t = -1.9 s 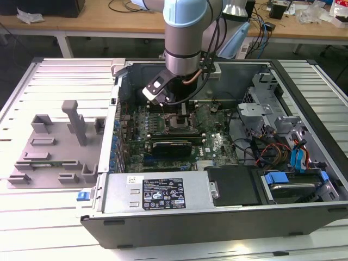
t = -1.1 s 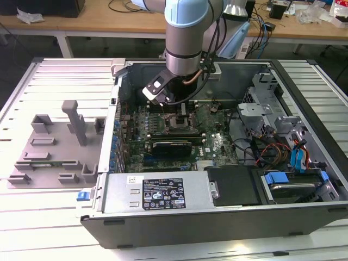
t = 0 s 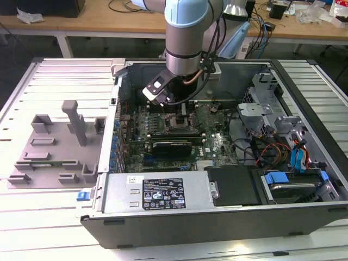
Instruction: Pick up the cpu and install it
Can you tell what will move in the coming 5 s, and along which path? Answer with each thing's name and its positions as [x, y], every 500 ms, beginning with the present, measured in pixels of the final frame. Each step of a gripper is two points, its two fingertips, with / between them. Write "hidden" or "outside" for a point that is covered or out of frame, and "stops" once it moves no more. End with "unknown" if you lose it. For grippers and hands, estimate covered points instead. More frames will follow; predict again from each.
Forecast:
gripper: [180, 123]/[180, 123] [180, 120]/[180, 120] [181, 110]/[181, 110] stops

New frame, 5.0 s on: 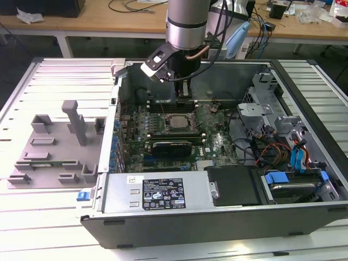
gripper: [180, 108]/[180, 108] [180, 107]/[180, 107] [180, 107]/[180, 107] [182, 107]/[182, 107] [185, 107]/[185, 107] [190, 107]/[190, 107] [196, 107]/[195, 107] [201, 107]/[201, 107] [210, 107]/[210, 106] [216, 107]/[216, 106] [215, 109]/[215, 109]

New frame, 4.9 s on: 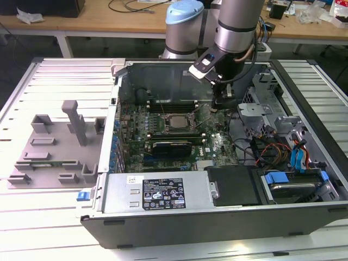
metal CPU socket retention bracket: [202, 115] [202, 115] [202, 115] [201, 115] [201, 115] [198, 114] [194, 114] [189, 114] [185, 116] [182, 119] [179, 121]
gripper: [216, 108]/[216, 108] [215, 112]/[215, 112] [214, 113]/[214, 113] [213, 113]/[213, 113] [212, 113]/[212, 113] [209, 113]/[209, 113] [203, 111]/[203, 111] [197, 110]/[197, 110] [193, 110]/[193, 110] [190, 110]/[190, 110] [189, 110]/[189, 110]

